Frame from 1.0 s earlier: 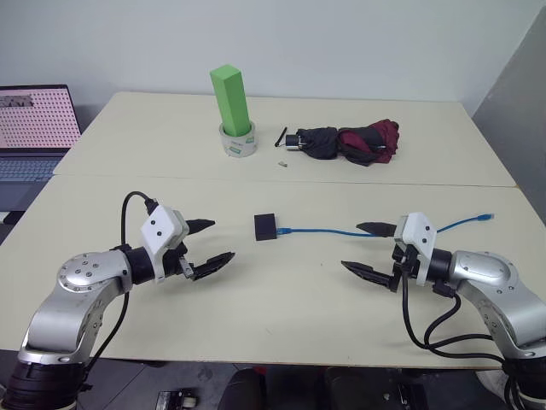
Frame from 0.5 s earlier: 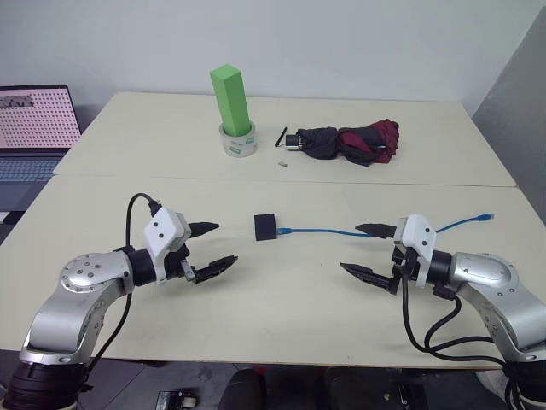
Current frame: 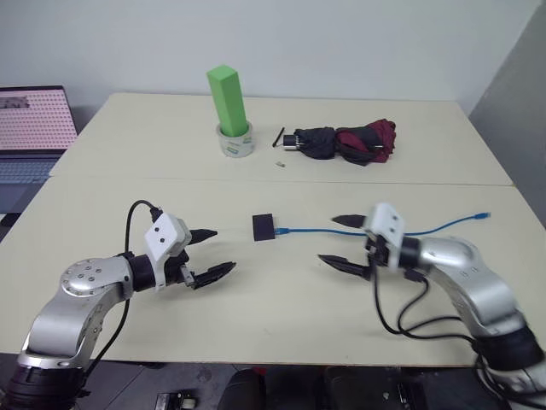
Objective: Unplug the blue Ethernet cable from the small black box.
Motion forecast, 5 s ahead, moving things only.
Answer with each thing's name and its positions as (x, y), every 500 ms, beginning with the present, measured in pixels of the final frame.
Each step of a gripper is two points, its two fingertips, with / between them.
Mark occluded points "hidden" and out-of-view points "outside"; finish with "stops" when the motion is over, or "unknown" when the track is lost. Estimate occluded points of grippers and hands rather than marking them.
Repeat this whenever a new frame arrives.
small black box: (265, 227) (265, 227) (263, 227) (265, 228) (261, 231) (261, 232) (262, 233) (268, 235) (271, 235) (274, 237) (274, 239)
blue Ethernet cable: (386, 233) (386, 233) (381, 237) (382, 236) (379, 232) (378, 233) (380, 235) (383, 237) (384, 240) (385, 242) (386, 244)
left gripper: (218, 232)/(236, 263) (218, 242)/(235, 273) (218, 237)/(236, 268) (235, 229)/(249, 250) (260, 222)/(265, 236) (263, 228)/(264, 233) (265, 230)/(266, 235) (272, 232)/(272, 237) (275, 232)/(275, 237) (278, 234)/(278, 239) (278, 237)/(278, 243)
right gripper: (331, 220)/(317, 255) (286, 224)/(280, 250) (282, 230)/(280, 239) (286, 229)/(286, 235) (285, 227)/(287, 234) (284, 228)/(286, 235) (288, 226)/(289, 243) (295, 225)/(294, 252) (292, 232)/(289, 254) (290, 239)/(288, 252) (291, 246)/(290, 252)

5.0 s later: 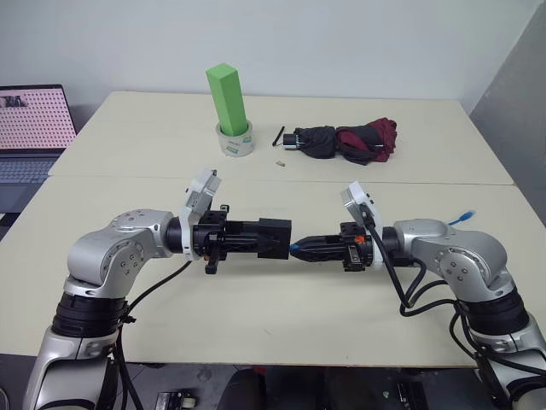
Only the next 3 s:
small black box: (274, 239) (269, 246) (258, 240) (236, 219) (206, 197) (196, 203) (197, 207)
blue Ethernet cable: (386, 244) (386, 248) (409, 243) (407, 240) (401, 239) stops
left gripper: (278, 237)/(278, 243) (274, 244)/(273, 250) (263, 238)/(262, 245) (239, 216)/(242, 222) (207, 193)/(214, 196) (195, 198)/(203, 202) (173, 223)/(199, 233)
right gripper: (291, 246)/(290, 252) (296, 249)/(294, 255) (357, 205)/(357, 209) (344, 204)/(337, 220) (320, 201)/(307, 230) (309, 204)/(296, 236) (321, 220)/(307, 249)

